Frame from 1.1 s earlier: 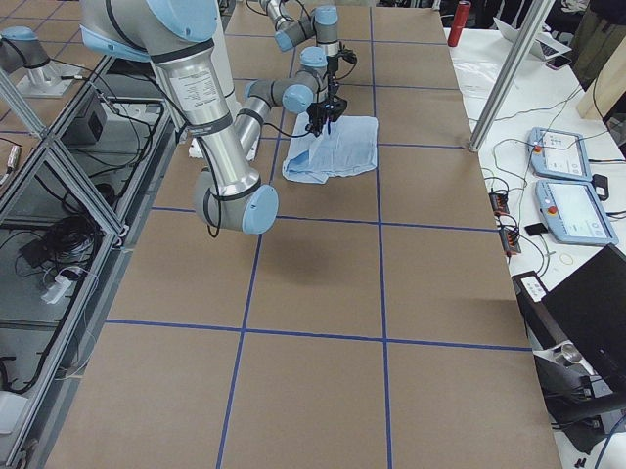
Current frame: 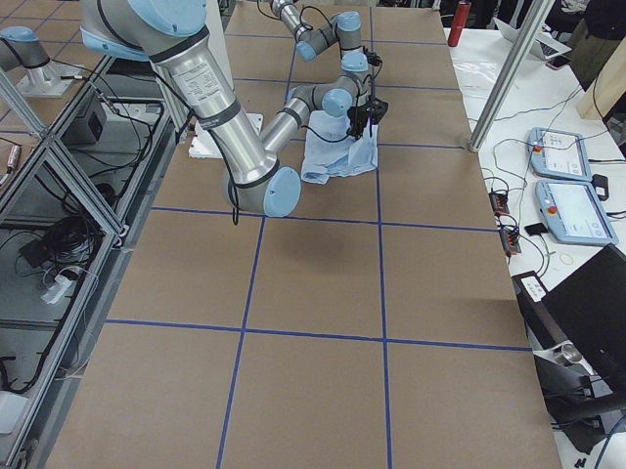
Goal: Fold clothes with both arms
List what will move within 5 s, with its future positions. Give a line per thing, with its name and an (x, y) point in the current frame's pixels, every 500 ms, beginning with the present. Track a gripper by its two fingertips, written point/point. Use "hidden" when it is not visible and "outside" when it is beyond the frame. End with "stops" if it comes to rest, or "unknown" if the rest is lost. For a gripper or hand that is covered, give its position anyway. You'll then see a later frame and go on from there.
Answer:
robot's left gripper: (356, 108)/(356, 108) (360, 110)/(360, 110) (361, 111)/(361, 111) (364, 111)/(364, 111) (364, 111)/(364, 111) (363, 104)/(371, 109) (369, 89)/(378, 96) (378, 54)/(381, 62) (377, 11)/(375, 20) outside outside
robot's right gripper: (359, 140)/(359, 141) (363, 142)/(363, 143) (364, 144)/(363, 144) (366, 144)/(366, 144) (369, 146)/(367, 148) (379, 141)/(370, 154) (381, 135)/(373, 153) (386, 162)/(385, 180) (381, 215)/(385, 240) (346, 265)/(349, 297) (335, 276)/(335, 310)

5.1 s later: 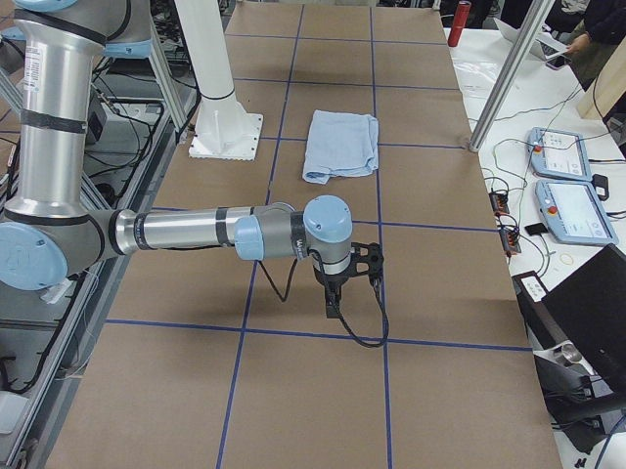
robot's right gripper: (335, 278)/(334, 312) (332, 283)/(329, 317) (330, 283)/(326, 317) (330, 284)/(324, 318) (326, 284)/(321, 317) (323, 285)/(317, 319) (323, 286)/(316, 319) (323, 285)/(317, 319) (323, 284)/(317, 318) stops

